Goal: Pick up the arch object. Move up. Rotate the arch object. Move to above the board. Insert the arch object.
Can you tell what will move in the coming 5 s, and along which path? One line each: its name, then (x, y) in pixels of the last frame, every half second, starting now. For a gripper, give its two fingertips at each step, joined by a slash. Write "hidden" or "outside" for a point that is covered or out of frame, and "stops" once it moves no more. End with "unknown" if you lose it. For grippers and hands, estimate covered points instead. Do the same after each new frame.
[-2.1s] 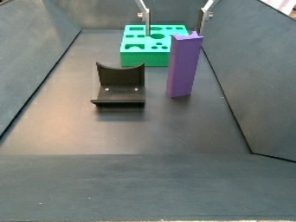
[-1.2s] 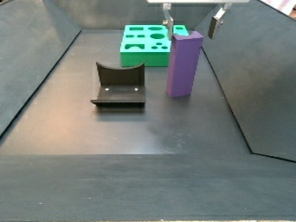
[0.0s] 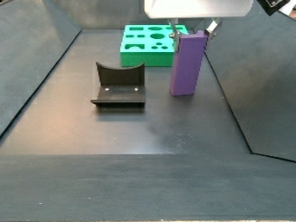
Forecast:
purple arch block: (188, 63) (187, 64) (188, 55) (189, 45) (190, 38) (191, 30) (192, 27) stops
gripper: (182, 50)/(197, 49) (181, 49)/(196, 48) (180, 44)/(196, 43) (182, 24)/(199, 23) outside (184, 0)/(204, 2) (185, 1)/(203, 4) (187, 1)/(202, 4) outside/(200, 4) outside/(196, 4) outside/(193, 4)

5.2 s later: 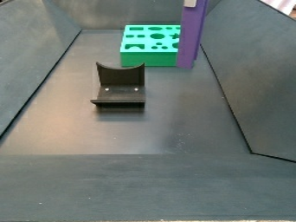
purple arch block: (192, 27) (191, 27) (191, 27) (191, 33) (190, 43) (188, 56) (186, 64) stops
gripper: (196, 0)/(191, 4) (198, 1)/(188, 3) (201, 1)/(186, 3) (203, 2)/(185, 2) (204, 6)/(185, 6) (197, 39)/(180, 39) (194, 49)/(178, 49) (194, 49)/(178, 49) (203, 49)/(168, 49) (209, 26)/(170, 25) (210, 21)/(174, 24)

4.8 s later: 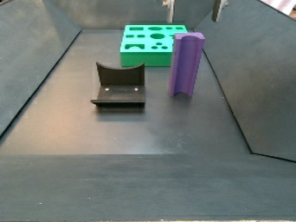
gripper: (211, 21)/(172, 22) (208, 21)/(176, 26) (202, 19)/(181, 29) (196, 18)/(188, 30) (190, 17)/(196, 31) (183, 17)/(203, 31) (178, 18)/(208, 30) (174, 20)/(212, 28) (172, 22)/(213, 25) (173, 24)/(212, 25) (171, 45)/(208, 45)

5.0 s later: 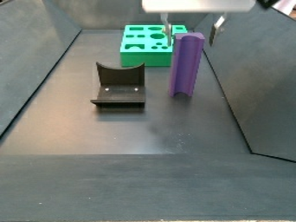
purple arch block: (186, 64) (188, 63) (197, 42) (203, 24) (210, 6) hidden hidden hidden hidden hidden (161, 1)
gripper: (171, 45)/(208, 45) (180, 53)/(196, 53) (188, 31)/(205, 30) (198, 1)/(216, 1) outside outside outside outside outside outside outside

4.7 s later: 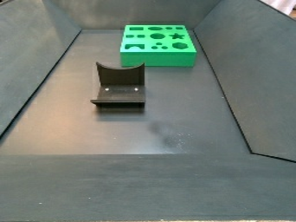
purple arch block: hidden (161, 1) (153, 4) (146, 6) (142, 10) (138, 11) (134, 13) (132, 16) (132, 19) stops
gripper: outside outside outside outside outside outside outside/(139, 0) (125, 5)/(138, 5) (126, 7)/(139, 7) stops

